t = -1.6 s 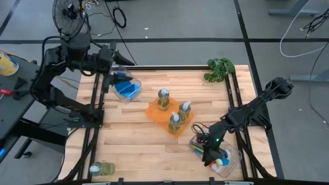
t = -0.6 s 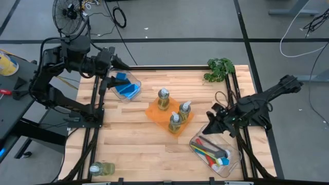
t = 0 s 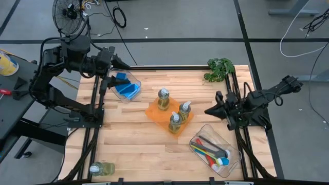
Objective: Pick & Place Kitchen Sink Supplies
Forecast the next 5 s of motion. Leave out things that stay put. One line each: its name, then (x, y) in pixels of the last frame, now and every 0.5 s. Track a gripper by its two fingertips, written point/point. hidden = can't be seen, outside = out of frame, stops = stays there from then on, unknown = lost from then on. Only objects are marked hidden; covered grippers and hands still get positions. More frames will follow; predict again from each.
robot's left gripper: (132, 69)/(130, 82) (132, 69)/(130, 82) (132, 65)/(131, 78) (132, 64)/(132, 77) (132, 62)/(132, 75) (132, 59)/(133, 72) (132, 59)/(133, 72) (125, 70)/(126, 82) (120, 93)/(115, 104) (121, 94)/(116, 106) (127, 117)/(118, 128)
robot's right gripper: (205, 113)/(205, 113) (212, 102)/(212, 102) (216, 95)/(216, 95) (227, 92)/(227, 92) (229, 96)/(229, 96) (233, 92)/(233, 92) (227, 96)/(227, 96) (227, 93)/(227, 93) stops

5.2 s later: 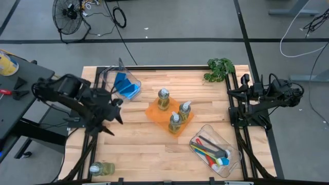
robot's left gripper: (123, 124)/(114, 135) (114, 138)/(103, 148) (103, 143)/(91, 151) (98, 148)/(85, 155) (103, 153)/(91, 159) (97, 160)/(84, 166) (98, 161)/(85, 167) (87, 169)/(73, 172) (89, 164)/(76, 166) (87, 157)/(74, 160) (90, 157)/(78, 160)

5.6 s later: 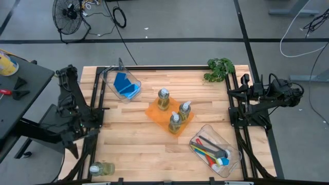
robot's left gripper: (89, 155)/(77, 160) (90, 158)/(78, 163) (91, 161)/(80, 165) (92, 162)/(80, 166) (93, 163)/(81, 167) (96, 166)/(84, 170) (97, 170)/(85, 173) (98, 172)/(86, 175) (96, 173)/(87, 175) (94, 173)/(88, 175) (96, 172)/(91, 174)

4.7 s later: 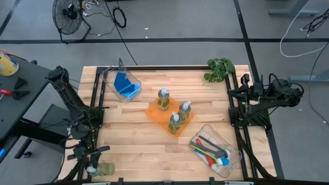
yellow soap pump bottle: (101, 169) (102, 168) (103, 166) (104, 162) (111, 153) (126, 137) (143, 125) (146, 117) (148, 108) (150, 103) (152, 104)
robot's left gripper: (94, 173)/(89, 174) (96, 172)/(91, 173) (96, 171)/(91, 172) (97, 165)/(91, 168) (101, 154)/(95, 158) (124, 133)/(120, 139) (144, 121)/(141, 127) (150, 107)/(148, 113) (150, 99)/(148, 104) (149, 94)/(148, 99) (154, 95)/(152, 100)

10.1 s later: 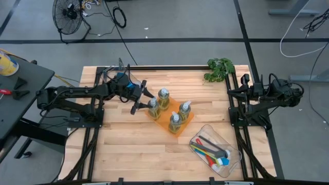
robot's left gripper: (156, 98)/(154, 106) (157, 94)/(154, 106) (152, 89)/(149, 102) (143, 91)/(141, 104) (139, 105)/(137, 112) (133, 116)/(133, 118) (131, 118)/(131, 118) (128, 116)/(128, 116) stops

